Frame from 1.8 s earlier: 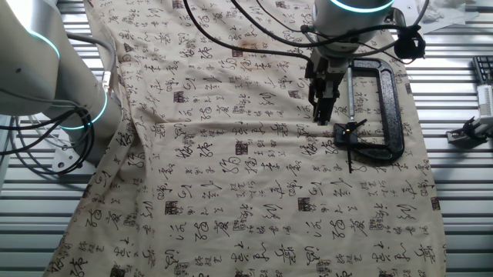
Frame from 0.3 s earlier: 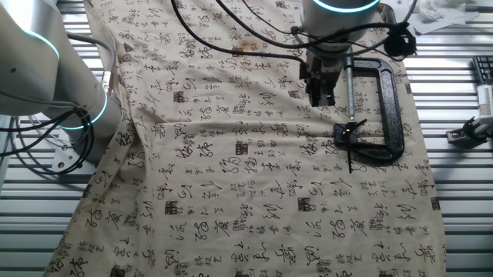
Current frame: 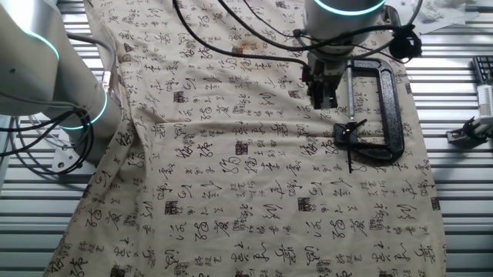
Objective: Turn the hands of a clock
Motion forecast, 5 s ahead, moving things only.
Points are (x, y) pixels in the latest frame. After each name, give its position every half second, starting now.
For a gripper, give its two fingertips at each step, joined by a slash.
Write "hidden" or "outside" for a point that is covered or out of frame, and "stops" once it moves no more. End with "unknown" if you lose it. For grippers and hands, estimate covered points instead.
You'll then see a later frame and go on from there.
gripper: (315, 100)/(315, 100) (315, 102)/(315, 102) (329, 112)/(329, 112) (348, 125)/(348, 125) (357, 134)/(357, 134) (362, 139)/(362, 139) (367, 143)/(367, 143) (375, 149)/(375, 149) (376, 154)/(376, 154) (374, 159)/(374, 159) (370, 162)/(370, 162)

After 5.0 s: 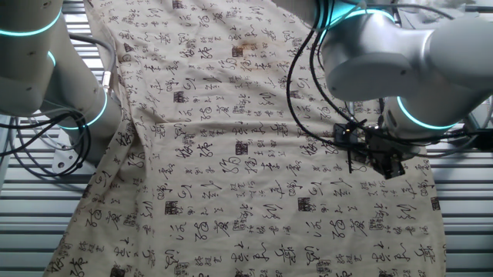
gripper: (370, 162)/(370, 162) (365, 165)/(365, 165) (363, 167)/(363, 167) stops

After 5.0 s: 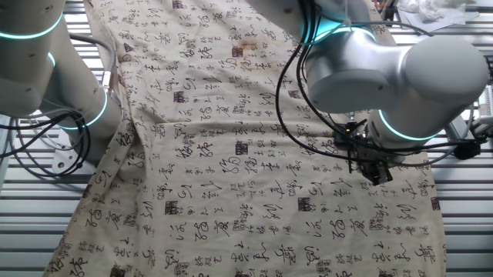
gripper: (360, 168)/(360, 168) (359, 168)/(359, 168) (358, 168)/(358, 168) (357, 169)/(357, 169) (356, 169)/(356, 169) (356, 169)/(356, 169) (354, 169)/(354, 169) (352, 169)/(352, 169) (349, 169)/(349, 169) stops

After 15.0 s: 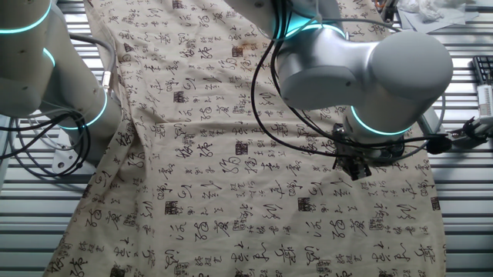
long black clock hand: (340, 148) (338, 148) (337, 147) (336, 147) (335, 146) (334, 145) (333, 145) (332, 143) stops
gripper: (342, 164)/(342, 164) (339, 164)/(339, 164) (337, 165)/(337, 165) (334, 165)/(334, 165) (332, 164)/(332, 164) (331, 162)/(331, 162) (328, 160)/(328, 160) (327, 157)/(327, 157) (327, 154)/(327, 154) (325, 153)/(325, 153) (324, 150)/(324, 150)

